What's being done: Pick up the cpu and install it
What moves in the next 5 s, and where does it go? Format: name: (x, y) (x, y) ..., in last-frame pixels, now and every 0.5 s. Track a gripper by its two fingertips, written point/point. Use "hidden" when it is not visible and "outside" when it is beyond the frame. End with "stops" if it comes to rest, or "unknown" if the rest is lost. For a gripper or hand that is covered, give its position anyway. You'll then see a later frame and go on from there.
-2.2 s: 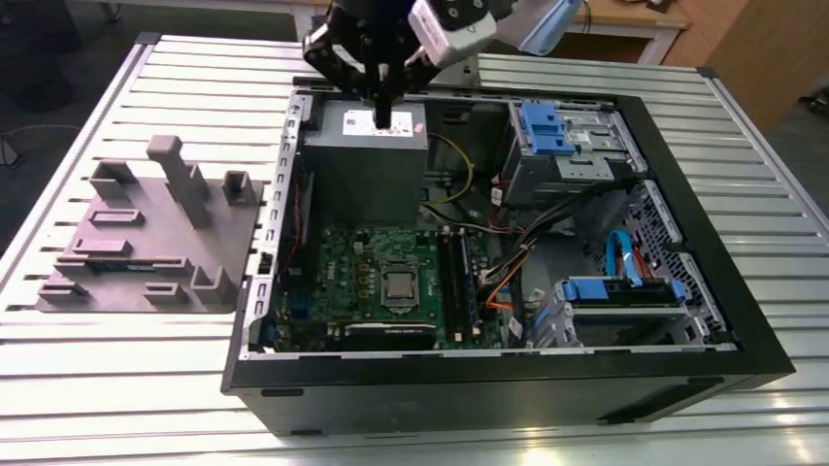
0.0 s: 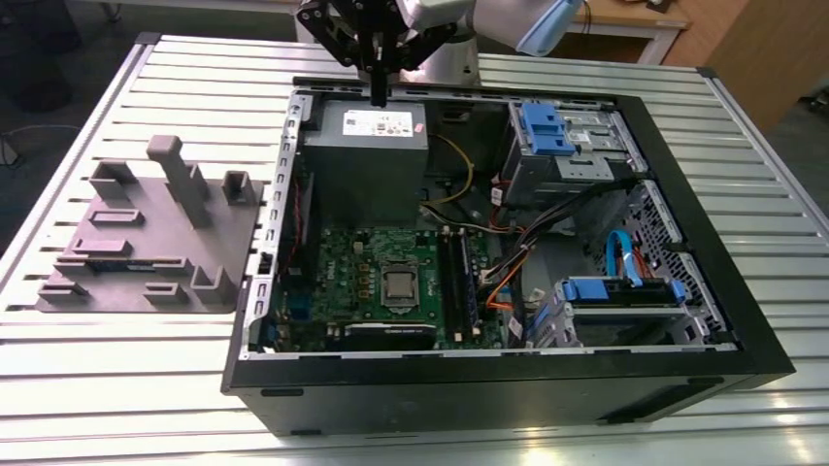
gripper: (381, 105)/(380, 105) (381, 109)/(380, 109) (381, 124)/(380, 124) (385, 140)/(385, 140) (387, 144)/(387, 144) (386, 149)/(386, 149) stops

